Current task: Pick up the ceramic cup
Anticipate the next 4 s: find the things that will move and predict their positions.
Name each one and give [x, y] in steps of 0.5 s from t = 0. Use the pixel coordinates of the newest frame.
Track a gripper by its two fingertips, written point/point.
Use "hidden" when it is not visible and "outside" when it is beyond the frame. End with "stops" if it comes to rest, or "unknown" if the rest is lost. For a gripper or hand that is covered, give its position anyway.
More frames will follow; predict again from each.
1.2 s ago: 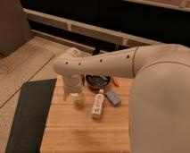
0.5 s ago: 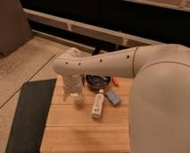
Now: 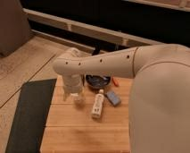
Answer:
robot's right gripper: [67, 101]/[85, 99] [67, 101]/[85, 99] [66, 99]/[84, 97] [65, 89]/[82, 83] [68, 88]/[83, 80] [68, 87]/[83, 81] [71, 89]/[86, 83] [74, 91]/[89, 87] [78, 95]/[86, 92]

